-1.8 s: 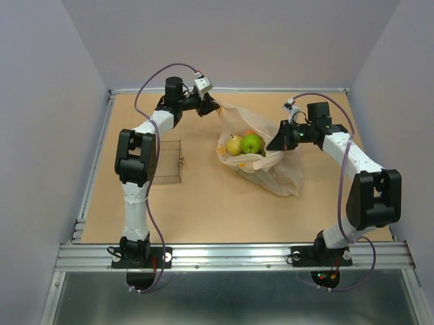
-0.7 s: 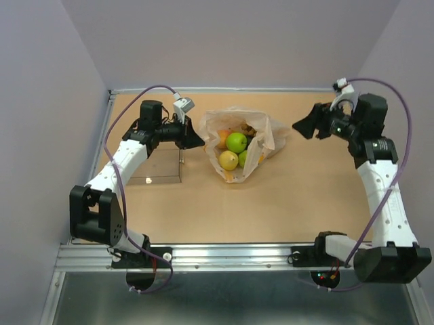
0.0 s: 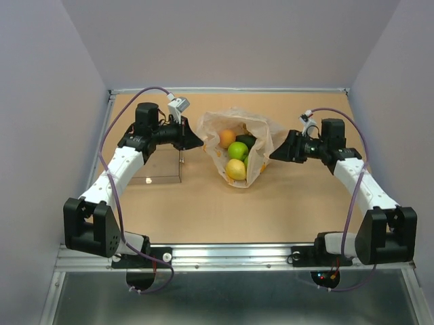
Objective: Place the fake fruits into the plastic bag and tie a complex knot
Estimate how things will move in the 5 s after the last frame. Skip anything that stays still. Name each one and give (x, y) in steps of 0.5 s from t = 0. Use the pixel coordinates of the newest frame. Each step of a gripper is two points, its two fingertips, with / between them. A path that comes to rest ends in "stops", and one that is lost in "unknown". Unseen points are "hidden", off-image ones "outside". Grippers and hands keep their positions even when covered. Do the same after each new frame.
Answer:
banana-print plastic bag: (241, 146) (241, 145) (243, 136) (254, 112) (250, 146) (252, 144) (254, 142) (256, 144) (258, 148) (258, 152) (258, 152)
yellow fake pear: (235, 169) (236, 169) (240, 159) hidden hidden hidden (269, 143) (269, 143) (269, 145) (269, 146) hidden
light green fake fruit: (250, 163) (250, 162) (252, 155) hidden hidden hidden hidden hidden hidden hidden hidden
robot's left gripper: (204, 143)/(204, 143) (204, 142)/(204, 142) (203, 130)/(203, 130) (191, 74)/(191, 74) (196, 115)/(196, 115) (180, 61)/(200, 82) (255, 96)/(263, 114) (262, 120)/(263, 123) (261, 135)/(261, 135) (261, 140)/(262, 152) (263, 133)/(269, 153)
robot's right gripper: (270, 155)/(278, 157) (265, 161)/(271, 161) (272, 142)/(272, 142) (336, 73)/(336, 73) (313, 116)/(313, 116) (318, 105)/(318, 105) (317, 108)/(317, 108) (318, 109)/(318, 109) (317, 113)/(317, 113) (315, 117)/(315, 117) (315, 117)/(315, 117)

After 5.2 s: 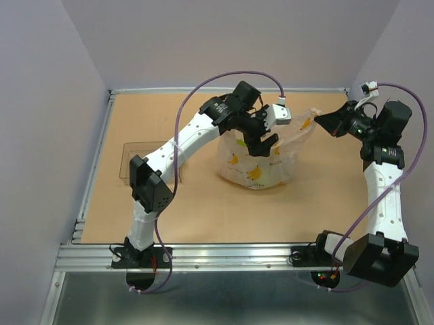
banana-print plastic bag: (258, 152) (258, 160) (254, 158) (255, 156) (254, 157) (254, 157) (255, 158) (256, 156) (254, 158) (252, 160) (252, 161)
robot's left gripper: (265, 137)/(269, 155) (258, 160)/(258, 160) (248, 156)/(248, 156) (254, 154)/(254, 154) (255, 155)/(255, 155) (257, 155)/(257, 155) (250, 157)/(250, 157) (256, 151)/(256, 151) (255, 162)/(255, 166) (265, 111)/(268, 130) (273, 117)/(275, 133)
robot's right gripper: (315, 117)/(315, 117) (311, 119)/(311, 119) (295, 121)/(302, 123) (295, 123)/(306, 121) (278, 139)/(285, 134) (274, 136)/(275, 136) (274, 129)/(277, 133) (272, 132)/(282, 133) (273, 134)/(273, 134) (270, 138)/(270, 138) (268, 140)/(268, 140)

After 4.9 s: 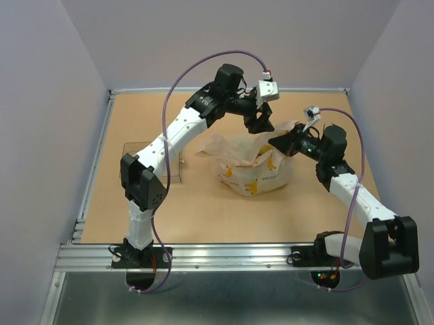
banana-print plastic bag: (252, 161) (252, 162) (252, 162) (254, 161) (253, 163) (253, 165) (254, 166) (254, 168) (255, 172) stops
robot's left gripper: (273, 113)/(275, 130) (276, 125)/(276, 136) (280, 134)/(280, 134) (283, 130)/(283, 130) (239, 104)/(248, 117) (199, 136)/(202, 159) (234, 134)/(228, 158) (247, 157)/(247, 157) (254, 147)/(247, 168) (252, 152)/(243, 173) (256, 148)/(248, 170)
robot's right gripper: (268, 140)/(268, 140) (266, 142)/(266, 142) (264, 146)/(271, 140) (262, 139)/(270, 137) (267, 140)/(267, 140) (264, 147)/(264, 147) (261, 151)/(261, 151) (261, 150)/(261, 150) (260, 156)/(260, 156) stops

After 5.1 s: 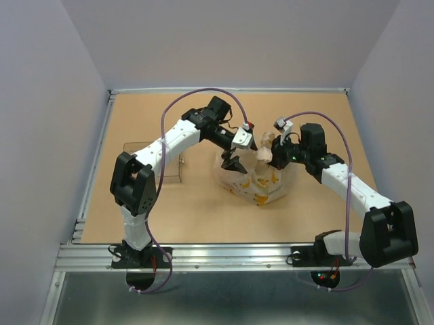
robot's left gripper: (258, 152)/(248, 173) (251, 152)/(251, 152) (248, 154)/(248, 154) (257, 151)/(255, 160) (259, 153)/(259, 153) (252, 153)/(252, 153) (253, 150)/(253, 151) (254, 146)/(254, 165) (258, 156)/(258, 156) (260, 154)/(260, 154) (258, 152)/(258, 156)
robot's right gripper: (260, 159)/(260, 159) (256, 161)/(256, 161) (255, 155)/(255, 155) (253, 160)/(253, 160) (255, 165)/(258, 162) (258, 156)/(266, 149) (257, 153)/(257, 153) (256, 156)/(256, 156) (254, 165)/(262, 150) (253, 164)/(263, 147) (258, 154)/(258, 154)

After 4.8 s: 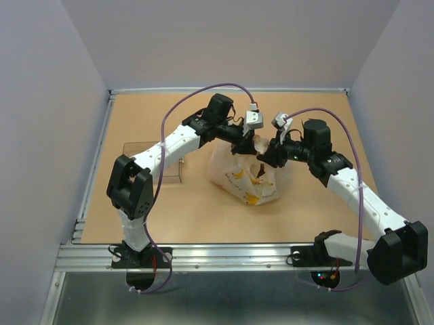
robot's left gripper: (260, 153)/(260, 154) (249, 147)/(249, 164) (248, 111)/(248, 136) (254, 128)/(253, 143) (252, 139)/(252, 139) (242, 133)/(242, 133) (245, 167)/(245, 167) (250, 168)/(250, 168) (253, 169)/(253, 169) (253, 167)/(253, 167) (249, 154)/(249, 154)
robot's right gripper: (257, 156)/(259, 153) (258, 153)/(258, 153) (257, 154)/(257, 154) (257, 156)/(257, 156) (259, 158)/(259, 158) (260, 158)/(260, 158) (259, 160)/(259, 160) (257, 165)/(264, 155) (256, 169)/(265, 150) (251, 163)/(252, 158) (250, 150)/(250, 150)

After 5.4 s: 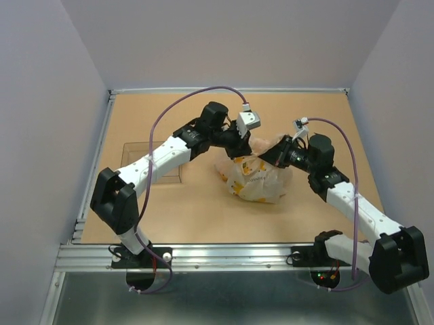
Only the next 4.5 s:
banana-print plastic bag: (254, 171) (254, 174) (255, 174) (255, 176) (255, 176) (256, 177) (259, 178) (259, 178) (261, 181) (256, 183)
robot's left gripper: (252, 152)/(252, 152) (254, 164)/(254, 164) (260, 172)/(260, 172) (256, 161)/(256, 161) (256, 166)/(256, 166) (264, 165)/(264, 165) (269, 164)/(269, 164) (265, 168)/(265, 168) (269, 166)/(269, 166) (277, 168)/(277, 168)
robot's right gripper: (258, 152)/(258, 152) (261, 157)/(261, 157) (260, 158)/(260, 158) (258, 163)/(258, 163) (256, 163)/(256, 163) (255, 163)/(258, 163) (273, 165)/(289, 155) (298, 139)/(304, 140) (270, 171)/(279, 170) (256, 173)/(265, 176)

